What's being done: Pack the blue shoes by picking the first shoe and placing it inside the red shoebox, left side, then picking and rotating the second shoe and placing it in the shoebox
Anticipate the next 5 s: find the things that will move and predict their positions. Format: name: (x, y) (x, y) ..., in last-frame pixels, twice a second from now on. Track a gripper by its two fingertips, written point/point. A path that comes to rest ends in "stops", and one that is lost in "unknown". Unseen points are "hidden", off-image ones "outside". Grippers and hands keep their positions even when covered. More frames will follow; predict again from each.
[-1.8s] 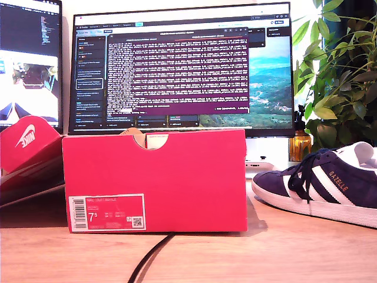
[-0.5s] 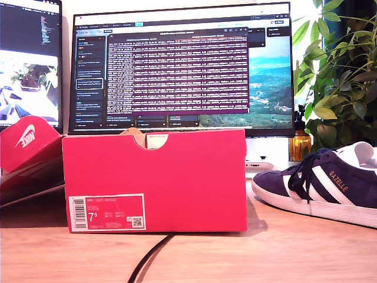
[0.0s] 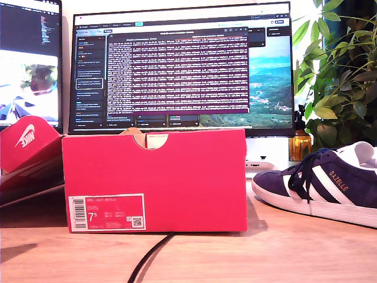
navy sneaker with white stripes: (335, 186) (335, 186) (335, 186) (335, 186) (335, 186) (335, 186) (335, 186) (337, 180) (338, 145) (294, 107) (220, 77)
left gripper: outside outside (58, 168)/(57, 165) (61, 170)/(60, 166) (63, 175)/(61, 172) (63, 175)/(61, 172) (63, 175)/(61, 172) (63, 171)/(62, 167) (65, 164)/(63, 161) stops
right gripper: outside outside outside outside (370, 127)/(376, 121) (353, 160)/(375, 152) (364, 197)/(375, 185) (362, 198)/(369, 186) (331, 158)/(349, 149) (269, 111)/(301, 112) (197, 67)/(238, 83)

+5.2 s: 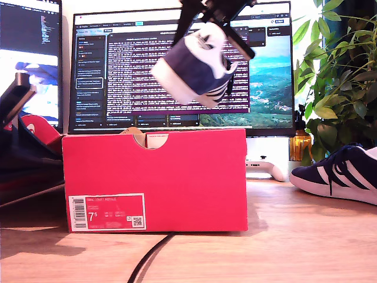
navy sneaker with white stripes: (194, 67) (165, 121) (153, 158) (143, 176) (138, 182) stops
left gripper: (65, 162)/(64, 158) (66, 162)/(64, 158) (67, 162)/(65, 158) (65, 167)/(63, 163) (58, 184)/(57, 181) (50, 210)/(48, 206) (42, 230)/(42, 226) stops
right gripper: (171, 52)/(216, 72) (144, 104)/(185, 126) (139, 138)/(179, 158) (126, 145)/(173, 168) (142, 122)/(190, 145) (183, 85)/(225, 104) (242, 103)/(267, 106) outside outside outside outside

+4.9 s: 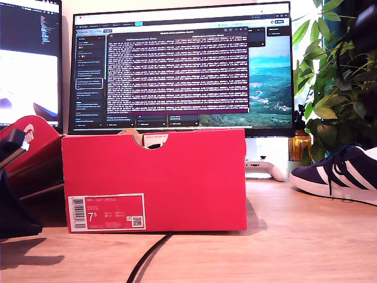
navy sneaker with white stripes: (356, 176) (355, 175) (346, 149) (338, 124) (306, 92) (231, 71) (193, 88) (198, 111) (202, 130) (204, 146) (206, 162)
left gripper: (41, 231)/(41, 228) (41, 231)/(41, 228) (41, 231)/(41, 228) (41, 231)/(41, 228) (41, 231)/(41, 228) (41, 231)/(41, 228) (59, 201)/(58, 197) (65, 170)/(64, 167) (69, 153)/(67, 149) (69, 151)/(67, 147) (69, 149)/(68, 146)
right gripper: outside outside outside outside (344, 72)/(350, 71) (263, 50)/(267, 50) (213, 66)/(216, 66) (215, 94)/(219, 94) (216, 116)/(219, 116) (213, 131)/(216, 131) (210, 146)/(214, 146)

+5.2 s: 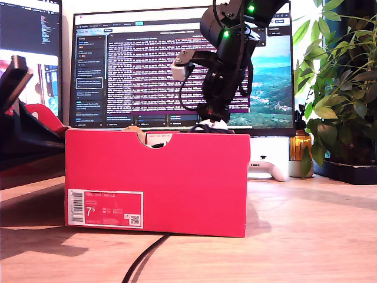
left gripper: (70, 149)/(68, 145) (70, 149)/(68, 145) (71, 149)/(69, 145) (70, 167)/(69, 163) (70, 189)/(68, 185) outside outside outside outside outside outside
right gripper: (209, 152)/(213, 152) (206, 156)/(211, 156) (204, 161)/(208, 161) (211, 120)/(215, 120) (221, 66)/(224, 66) (261, 76)/(264, 76) outside outside outside outside outside

